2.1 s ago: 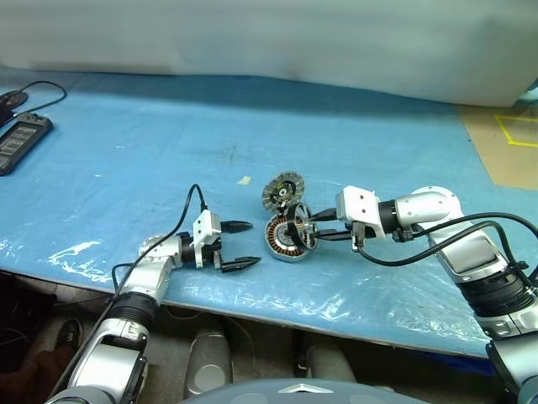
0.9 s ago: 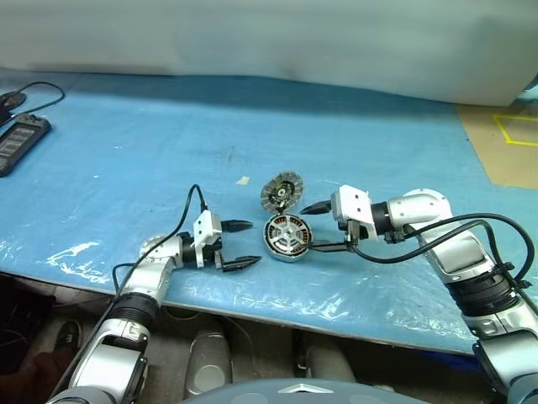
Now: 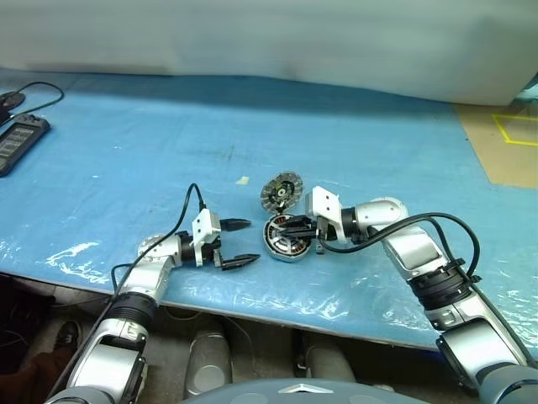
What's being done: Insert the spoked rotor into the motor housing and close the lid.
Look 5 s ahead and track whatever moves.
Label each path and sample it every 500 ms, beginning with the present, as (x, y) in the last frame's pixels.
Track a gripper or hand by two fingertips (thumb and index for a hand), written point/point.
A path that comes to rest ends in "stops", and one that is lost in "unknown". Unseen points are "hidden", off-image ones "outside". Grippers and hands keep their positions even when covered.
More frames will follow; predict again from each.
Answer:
round motor housing: (288, 238) (288, 238) (287, 239) (287, 240) (290, 243) (292, 244) (291, 244) (293, 245) (295, 245) stops
round silver lid: (282, 192) (282, 192) (281, 193) (281, 195) (285, 197) (287, 198) (286, 198) (290, 200) (294, 202) (298, 226) (301, 241)
left gripper: (251, 222)/(261, 256) (250, 224)/(260, 256) (250, 226)/(260, 258) (251, 227)/(261, 259) (252, 227)/(262, 260) (245, 219)/(256, 249) (240, 199)/(251, 224) (269, 190)/(275, 205) (298, 181)/(299, 186) (311, 214)/(310, 217) (303, 230)/(302, 233)
right gripper: (279, 225)/(279, 233) (277, 226)/(277, 234) (275, 227)/(275, 235) (273, 230)/(273, 236) (274, 231)/(274, 236) (287, 223)/(287, 228) (304, 220)/(304, 223) (316, 225)/(316, 228) (329, 230)/(328, 232) (345, 228)/(344, 231) (348, 221)/(347, 223)

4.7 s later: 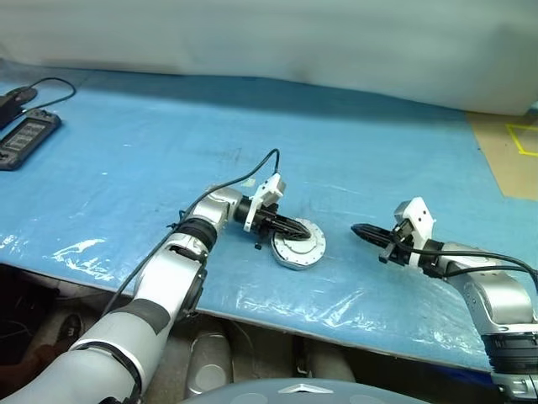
round silver lid: (299, 241) (302, 241) (301, 241) (302, 241) (301, 241) (300, 241) (303, 199) (298, 205) (293, 210) (288, 235) (286, 238)
left gripper: (310, 233)/(309, 237) (297, 227)/(296, 230) (275, 219)/(275, 223) (262, 227)/(262, 230) (262, 229)/(262, 232) (263, 224)/(263, 227) (265, 221)/(265, 223) (261, 222)/(261, 224) (258, 223)/(258, 226) (257, 226)/(257, 229) (253, 226)/(253, 229)
right gripper: (351, 226)/(351, 229) (344, 218)/(343, 220) (334, 213)/(333, 215) (334, 213)/(333, 216) (336, 216)/(335, 219) (336, 216)/(335, 219) (335, 215)/(334, 218) (319, 211)/(318, 214) (303, 206)/(303, 210) (286, 222)/(286, 226) (284, 231)/(284, 234)
human hand: outside outside outside outside outside (317, 269)/(275, 226) (304, 191)/(288, 183) outside outside outside outside

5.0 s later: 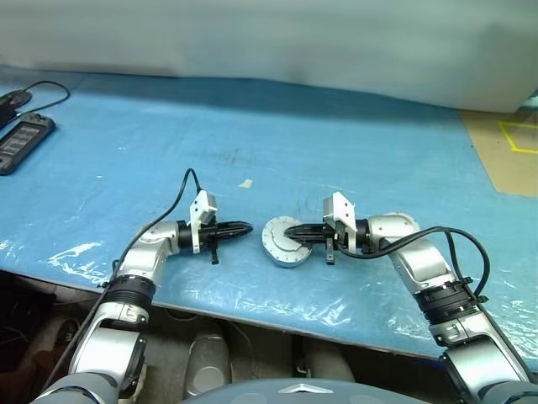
right gripper: (284, 231)/(284, 234) (287, 222)/(284, 246) (285, 221)/(284, 250) (284, 221)/(282, 249) (283, 221)/(282, 247) (284, 220)/(282, 245) (286, 215)/(282, 248) stops

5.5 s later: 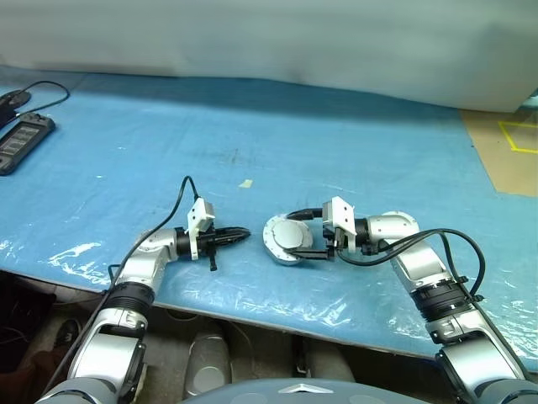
left gripper: (250, 231)/(250, 235) (250, 231)/(250, 235) (250, 231)/(250, 234) (250, 231)/(250, 235) (252, 232)/(252, 236) (253, 226)/(253, 229) (256, 226)/(256, 229) (256, 225)/(256, 228) (268, 229)/(268, 232) (272, 228)/(272, 232) (274, 227)/(274, 231)
right gripper: (286, 216)/(283, 250) (287, 219)/(285, 248) (289, 219)/(288, 248) (287, 217)/(284, 247) (287, 217)/(284, 247) (284, 215)/(281, 245) (285, 216)/(282, 245) (285, 215)/(282, 245) (285, 215)/(282, 245) (292, 212)/(286, 246) (303, 211)/(294, 242)

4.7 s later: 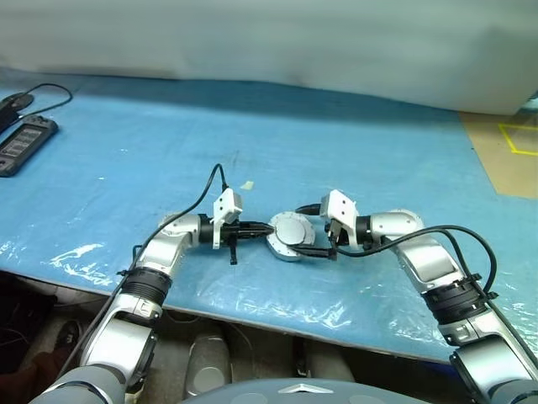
round motor housing: (291, 238) (288, 240) (288, 240) (289, 240) (289, 240) (287, 239) (294, 208) (297, 177) (293, 151) (279, 161) (268, 174)
round silver lid: (291, 233) (288, 235) (288, 235) (289, 235) (289, 235) (287, 236) (294, 204) (297, 172) (294, 147) (279, 159) (268, 173)
left gripper: (274, 228)/(274, 231) (273, 227)/(273, 230) (273, 225)/(273, 229) (274, 224)/(274, 227) (273, 224)/(273, 227) (272, 222)/(272, 226) (268, 203)/(266, 208) (267, 180)/(265, 188) (270, 163)/(269, 174) (276, 166)/(274, 177) (278, 162)/(273, 175)
right gripper: (295, 210)/(288, 246) (310, 209)/(299, 237) (314, 223)/(309, 238) (311, 238)/(316, 243) (301, 238)/(308, 247) (303, 235)/(307, 243) (311, 204)/(314, 214) (316, 174)/(317, 187) (314, 153)/(314, 168) (300, 162)/(303, 175) (290, 174)/(295, 187)

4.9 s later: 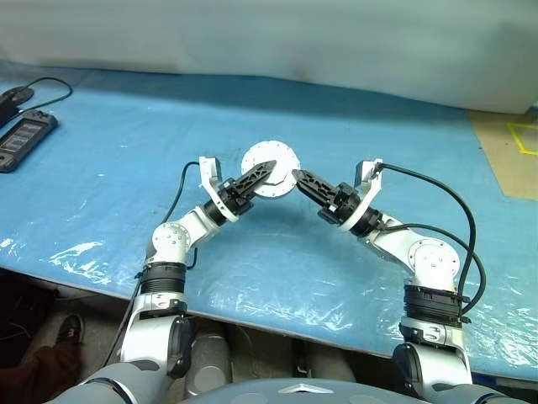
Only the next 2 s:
round motor housing: (271, 171) (265, 177) (248, 175) (209, 167) (189, 167)
round silver lid: (271, 169) (265, 175) (248, 173) (209, 163) (189, 162)
left gripper: (277, 161)/(272, 173) (275, 164)/(271, 175) (256, 160)/(253, 171) (213, 147)/(213, 161) (186, 145)/(188, 162)
right gripper: (292, 171)/(297, 183) (293, 163)/(299, 178) (298, 156)/(304, 170) (303, 158)/(307, 170) (304, 160)/(308, 170)

